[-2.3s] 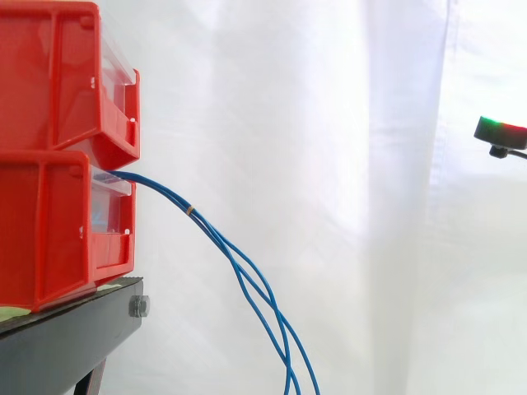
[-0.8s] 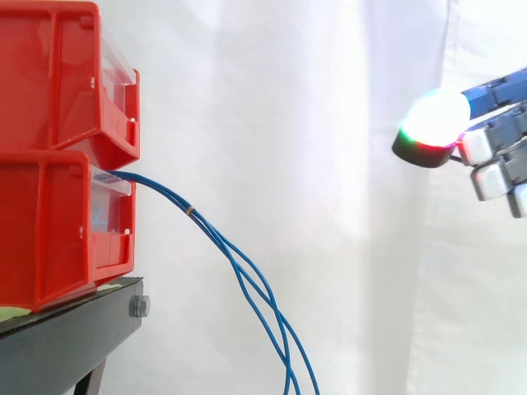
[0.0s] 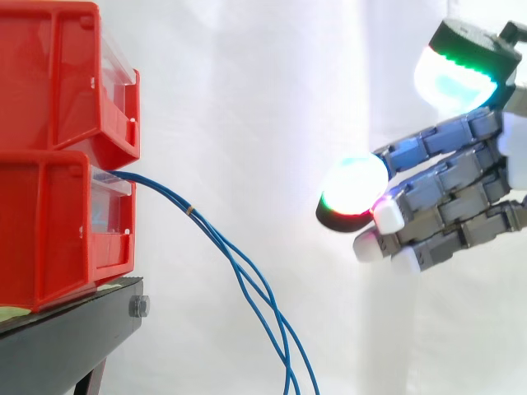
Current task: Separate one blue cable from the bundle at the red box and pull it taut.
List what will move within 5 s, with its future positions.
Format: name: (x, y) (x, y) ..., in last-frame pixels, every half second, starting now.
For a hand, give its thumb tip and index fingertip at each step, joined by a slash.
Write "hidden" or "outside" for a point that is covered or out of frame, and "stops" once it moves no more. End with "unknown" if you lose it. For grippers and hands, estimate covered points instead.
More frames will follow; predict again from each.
blue cable: (240, 262) (240, 262) (240, 262) (240, 262) (240, 262) (241, 261) (245, 256) (260, 246) (275, 235) (284, 230) (299, 219)
blue cable bundle with yellow tie: (232, 258) (232, 258) (232, 258) (232, 258) (232, 258) (232, 258) (235, 255) (247, 248) (260, 240) (268, 231) (283, 224)
five-fingered robot hand: (441, 85)/(346, 191) (395, 134)/(305, 229) (352, 163)/(264, 257) (311, 187)/(222, 283) (278, 202)/(189, 296) (278, 185)/(184, 266) (275, 179)/(179, 259) (273, 177)/(187, 248) (270, 176)/(194, 237) (270, 189)/(208, 229) (279, 173)/(223, 221)

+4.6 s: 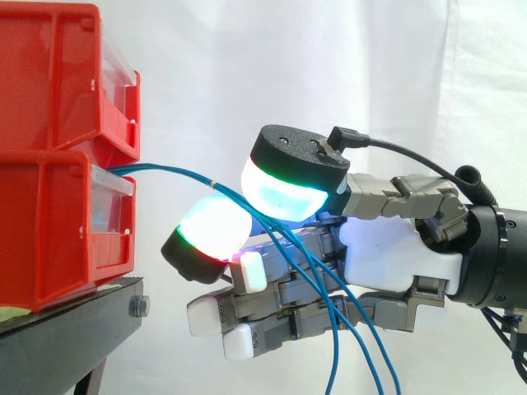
blue cable: (285, 230) (303, 216) (307, 212) (318, 207) (307, 210) (313, 209) (312, 209) (305, 209) (296, 210) (319, 207) (303, 204)
blue cable bundle with yellow tie: (269, 230) (287, 222) (292, 215) (304, 210) (297, 209) (300, 211) (300, 210) (295, 207) (290, 207) (306, 206) (295, 201)
five-fingered robot hand: (270, 193)/(211, 228) (281, 169)/(226, 219) (276, 171)/(237, 209) (278, 153)/(242, 201) (271, 159)/(242, 201) (282, 154)/(241, 200) (280, 153)/(240, 199) (270, 159)/(240, 198) (279, 166)/(242, 196) (282, 146)/(245, 194) (284, 157)/(249, 192)

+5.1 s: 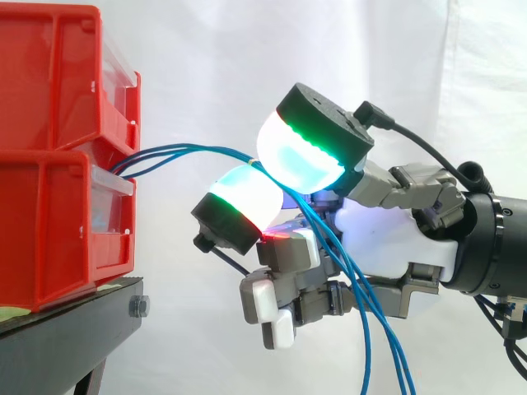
blue cable: (300, 203) (298, 206) (312, 202) (316, 197) (299, 196) (298, 196) (304, 199) (308, 204) (312, 208) (317, 208) (319, 208)
blue cable bundle with yellow tie: (293, 200) (288, 204) (287, 212) (286, 212) (277, 212) (251, 227) (236, 237) (237, 238) (239, 239) (235, 240) (234, 241)
five-fingered robot hand: (284, 160)/(249, 192) (300, 182)/(249, 192) (306, 174)/(250, 191) (277, 139)/(250, 189) (281, 154)/(250, 189) (295, 170)/(250, 189) (295, 172)/(251, 191) (282, 164)/(251, 195) (269, 156)/(252, 199) (270, 157)/(257, 202) (273, 160)/(262, 202)

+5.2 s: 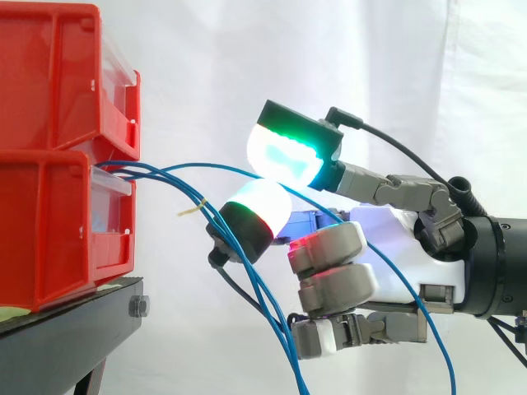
blue cable: (319, 207) (314, 209) (309, 210) (304, 211) (302, 211) (298, 212) (295, 212) (299, 211) (305, 209) stops
five-fingered robot hand: (274, 160)/(263, 202) (275, 165)/(265, 207) (276, 169)/(266, 211) (275, 171)/(264, 214) (274, 174)/(263, 216) (275, 177)/(263, 219) (276, 178)/(262, 220) (280, 178)/(267, 220) (287, 177)/(276, 220) (291, 177)/(282, 221) (291, 179)/(282, 222)

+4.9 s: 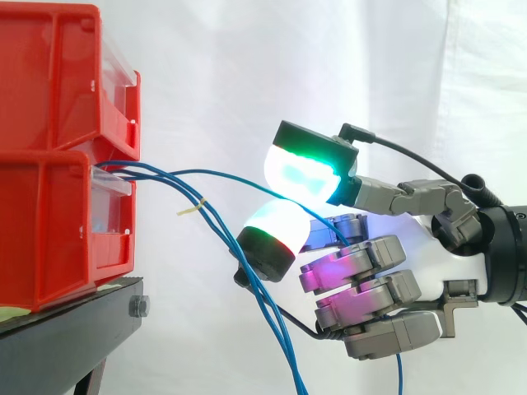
robot's hand: (360, 223) (358, 225) (351, 227) stops

